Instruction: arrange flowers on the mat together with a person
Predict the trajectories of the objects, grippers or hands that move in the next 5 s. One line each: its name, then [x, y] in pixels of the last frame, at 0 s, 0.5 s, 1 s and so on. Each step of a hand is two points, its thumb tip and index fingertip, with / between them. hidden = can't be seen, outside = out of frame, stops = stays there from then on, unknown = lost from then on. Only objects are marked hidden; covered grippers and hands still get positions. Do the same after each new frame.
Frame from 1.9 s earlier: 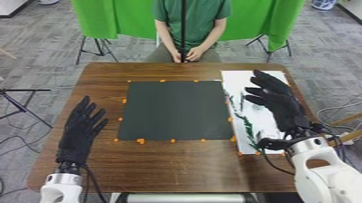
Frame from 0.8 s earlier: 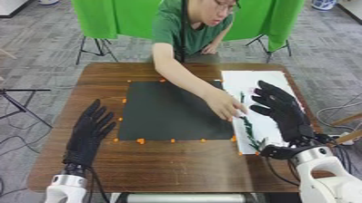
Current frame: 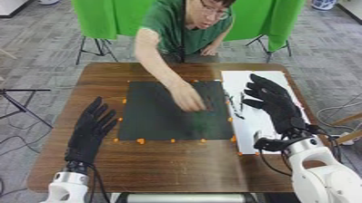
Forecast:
green leafy sprig: [201, 119] [149, 128] [139, 127] stops
branching sprig with buds: hidden hidden hidden hidden hidden [296, 133] [296, 133] [298, 131] [299, 129] [291, 110] [214, 104]
right robot hand: [263, 90]/[251, 75] [264, 92]/[253, 78] [264, 96]/[252, 83] [264, 96]/[251, 84] [260, 96]/[252, 86] [271, 101]/[279, 96] [299, 124]/[319, 115] [297, 127]/[313, 120] [295, 131]/[308, 125] [285, 115]/[296, 110] [216, 109]/[222, 103]
human hand on the left: [199, 109]/[205, 108] [156, 118]/[150, 120] [148, 116]/[139, 119] [147, 92]/[138, 95] [163, 46]/[161, 50] [170, 43]/[168, 47] stops

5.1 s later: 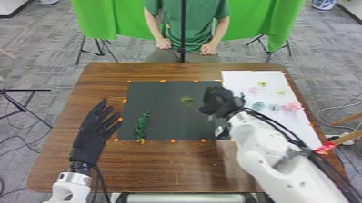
branching sprig with buds: [196, 105] [172, 125] [169, 122] stops
dark forked sprig: [235, 104] [235, 104] [235, 104] [235, 104] [235, 104] [235, 104] [235, 104] [235, 104] [238, 101] [204, 117] [201, 124]
left robot hand: [93, 116]/[105, 100] [96, 117]/[108, 100] [98, 115]/[111, 98] [101, 114]/[114, 98] [90, 117]/[102, 100] [78, 119]/[90, 101] [73, 120]/[85, 103] [80, 120]/[92, 103] [83, 118]/[96, 101] stops
right robot hand: [200, 109]/[205, 104] [176, 127]/[179, 121] [167, 124]/[172, 119] [165, 122]/[170, 117] [225, 105]/[223, 91] [285, 88]/[275, 65] [317, 83]/[301, 58] [308, 95]/[286, 82] [294, 99]/[271, 85] [290, 94]/[267, 83] [284, 95]/[264, 85]
human hand on the left: [170, 43]/[168, 48] [170, 43]/[168, 48] [170, 43]/[168, 48] [170, 43]/[168, 48] [170, 43]/[168, 48] [169, 43]/[167, 48] [180, 58]/[178, 64] [208, 94]/[207, 102] [241, 100]/[239, 107] [205, 115]/[199, 118] [201, 121]/[196, 126]

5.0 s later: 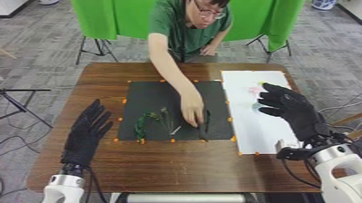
large blue flower: [258, 107] [258, 107] [258, 107] [258, 107] [258, 107] [256, 106] [227, 104] [152, 113] [124, 120] hidden hidden
left robot hand: [85, 117]/[98, 100] [86, 117]/[98, 100] [86, 117]/[98, 100] [87, 118]/[100, 101] [88, 118]/[101, 101] [86, 117]/[99, 101] [77, 115]/[90, 99] [78, 112]/[92, 96] [82, 108]/[96, 93] stops
right robot hand: [284, 95]/[264, 85] [275, 98]/[261, 84] [266, 100]/[259, 83] [261, 108]/[255, 93] [257, 114]/[254, 101] [255, 110]/[254, 102] [227, 107]/[225, 99] [152, 113]/[147, 106] [124, 118]/[116, 111] [125, 120]/[117, 110] [132, 115]/[125, 99]
human hand on the left: [201, 121]/[196, 126] [186, 84]/[182, 89] [171, 46]/[169, 51] stops

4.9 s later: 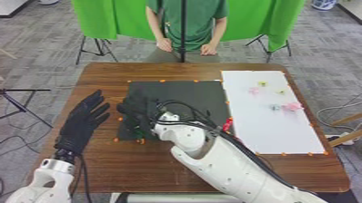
small blue flower: [275, 107] hidden hidden [275, 107] [275, 107] [275, 107] [214, 93] [149, 103] stops
left robot hand: [85, 106]/[100, 91] [79, 114]/[93, 98] [76, 119]/[88, 101] [80, 120]/[93, 103] [82, 120]/[95, 103] stops
right robot hand: [126, 121]/[118, 108] [158, 89]/[150, 64] [256, 98]/[244, 77] [295, 101]/[278, 85] [295, 102]/[279, 87] [289, 103]/[272, 88] [286, 100]/[269, 85] [284, 100]/[268, 85] [282, 100]/[267, 85] [285, 92]/[280, 72] [298, 101]/[298, 81]
human hand on the left: [171, 46]/[169, 51] [172, 45]/[170, 50] [171, 44]/[169, 49] [177, 54]/[175, 59] [246, 94]/[244, 100] [269, 103]/[268, 109] [216, 87]/[214, 93] [153, 91]/[148, 95] [149, 48]/[143, 53] [166, 42]/[162, 47] [169, 43]/[167, 48]

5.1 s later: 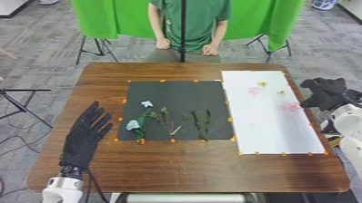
large pink flower: [292, 107] [293, 107] [293, 109] [293, 110] [290, 111] [260, 104] [198, 100] [155, 106] [152, 109] [156, 111] [156, 111]
right robot hand: [301, 104]/[301, 85] [293, 112]/[294, 98] [291, 114]/[290, 102] [289, 112]/[293, 96] [291, 111]/[293, 99] [266, 103]/[266, 95] [205, 99]/[202, 92] [160, 102]/[154, 94] [156, 104]/[148, 96] [158, 106]/[148, 96] [157, 105]/[146, 89]

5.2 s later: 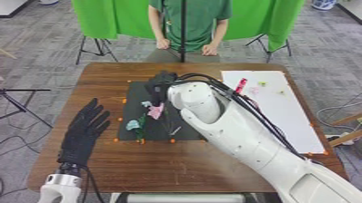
small pink flower: [254, 91] hidden [254, 91] [254, 91] [231, 95] [209, 99] [186, 104] [181, 109] [176, 113] stops
left robot hand: [83, 116]/[96, 99] [73, 114]/[85, 96] [59, 111]/[70, 92] [70, 114]/[81, 97] [70, 115]/[82, 97] [71, 115]/[83, 97] stops
right robot hand: [157, 104]/[146, 86] [197, 70]/[198, 51] [303, 57]/[303, 30] [305, 104]/[288, 89] [302, 104]/[285, 88] [299, 103]/[282, 88] [296, 102]/[278, 87] [285, 101]/[276, 88] [275, 100]/[274, 89] [277, 97]/[277, 87] [279, 94]/[280, 85]
human hand on the left: [169, 43]/[167, 48] [170, 43]/[168, 47] [173, 41]/[170, 46] [142, 41]/[139, 47] [158, 61]/[154, 66] [174, 82]/[169, 86] [191, 102]/[185, 105] [168, 62]/[163, 67] [146, 23]/[141, 28] [154, 30]/[150, 35] [161, 36]/[158, 41]

